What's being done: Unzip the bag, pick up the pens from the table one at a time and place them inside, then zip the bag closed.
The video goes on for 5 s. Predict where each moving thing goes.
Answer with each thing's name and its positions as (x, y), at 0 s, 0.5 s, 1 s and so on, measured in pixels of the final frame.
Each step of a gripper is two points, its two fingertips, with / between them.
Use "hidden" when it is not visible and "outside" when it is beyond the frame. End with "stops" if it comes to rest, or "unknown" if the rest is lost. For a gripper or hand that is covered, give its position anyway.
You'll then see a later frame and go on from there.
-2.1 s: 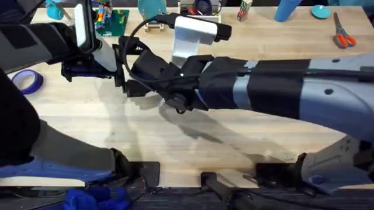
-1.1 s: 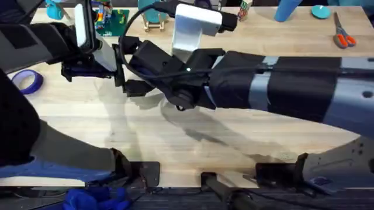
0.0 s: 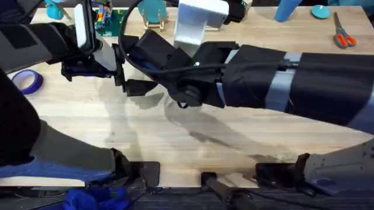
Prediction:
robot's left gripper: (153, 54)/(158, 81) (153, 55)/(158, 81) (171, 55)/(171, 82) (180, 59)/(182, 82) (185, 56)/(187, 79) (186, 61)/(187, 74) (186, 68)/(186, 68) stops
robot's right gripper: (178, 64)/(178, 64) (178, 64)/(178, 64) (178, 64)/(178, 64) (179, 64)/(179, 64) (179, 64)/(179, 64) (178, 63)/(178, 63) (179, 63)/(179, 63) (179, 63)/(179, 63) (181, 63)/(181, 63) (187, 62)/(187, 62) (194, 60)/(194, 60)

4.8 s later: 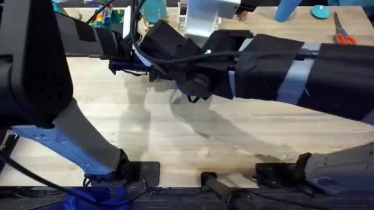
robot's right gripper: (191, 60)/(191, 60) (199, 61)/(199, 61) (211, 60)/(211, 60) (221, 61)/(221, 61) (231, 61)/(231, 61) (244, 63)/(244, 63) (250, 65)/(250, 65) (249, 57)/(249, 57) (245, 58)/(245, 58) (248, 69)/(248, 69) (249, 75)/(249, 75)

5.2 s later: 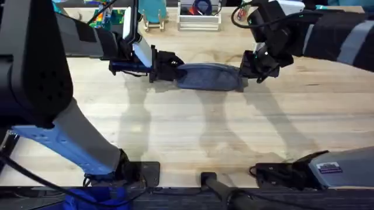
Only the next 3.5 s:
robot's left gripper: (186, 69)/(186, 69) (186, 69)/(186, 69) (186, 69)/(186, 69) (186, 68)/(186, 69) (184, 56)/(187, 79) (184, 50)/(186, 75) (190, 48)/(191, 73) (186, 43)/(188, 67)
robot's right gripper: (249, 75)/(249, 75) (256, 78)/(256, 78) (260, 81)/(260, 81) (252, 71)/(280, 77) (253, 73)/(281, 78) (253, 73)/(281, 78) (255, 79)/(284, 84) (257, 71)/(287, 76)

